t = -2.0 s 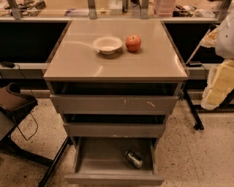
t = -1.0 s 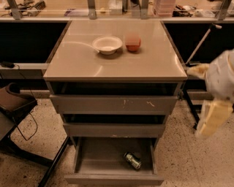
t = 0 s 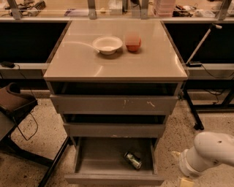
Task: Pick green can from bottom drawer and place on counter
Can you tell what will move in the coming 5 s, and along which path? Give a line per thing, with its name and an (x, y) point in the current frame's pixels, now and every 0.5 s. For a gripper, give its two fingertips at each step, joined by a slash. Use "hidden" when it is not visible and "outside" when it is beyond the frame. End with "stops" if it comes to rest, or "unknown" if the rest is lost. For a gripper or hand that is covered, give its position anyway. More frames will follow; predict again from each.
robot gripper: (181, 186)/(172, 153) (174, 186)/(170, 160) (168, 186)/(168, 167) (162, 186)/(162, 171) (154, 186)/(152, 168) (150, 183)/(151, 161) (147, 180)/(149, 153) (138, 178)/(146, 153) (133, 175)/(144, 152) (130, 173)/(142, 150) (121, 172)/(136, 150)

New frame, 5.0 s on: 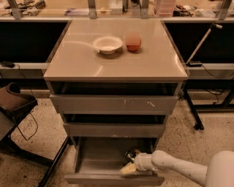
green can: (133, 160) (133, 160) (133, 160) (133, 160) (133, 160) (133, 160) (132, 161) (135, 160) (142, 153) (145, 152) (156, 155)
robot gripper: (121, 172)/(136, 150) (119, 170)/(136, 149) (114, 167)/(133, 148) (113, 166)/(132, 148) (112, 167)/(131, 149) (114, 166)/(130, 151) (117, 162)/(126, 154) (121, 158)/(129, 150) (128, 149)/(135, 143) (131, 147)/(138, 141) (141, 150)/(148, 143)

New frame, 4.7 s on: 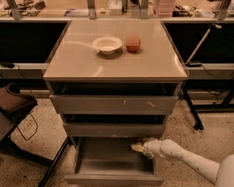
green can: (146, 152) (161, 157) (177, 163) (179, 158) (183, 146) (183, 137) (178, 130) (178, 116) (182, 82) (184, 44) (169, 32)
robot gripper: (132, 147)/(139, 141) (146, 151)/(153, 145) (161, 155)/(167, 149) (163, 151)/(170, 145) (165, 137)/(174, 131) (165, 126)/(174, 119) (158, 118)/(169, 110) (156, 105)/(167, 96) (158, 70)/(171, 61) (160, 31)/(173, 21) (148, 17)/(160, 9)

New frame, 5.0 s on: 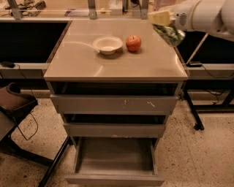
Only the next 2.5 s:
green can: (169, 32) (161, 38) (155, 48) (150, 57) stops
robot gripper: (148, 17)/(160, 9) (146, 21)/(156, 16) (142, 30)/(152, 28) (140, 38)/(148, 37) stops

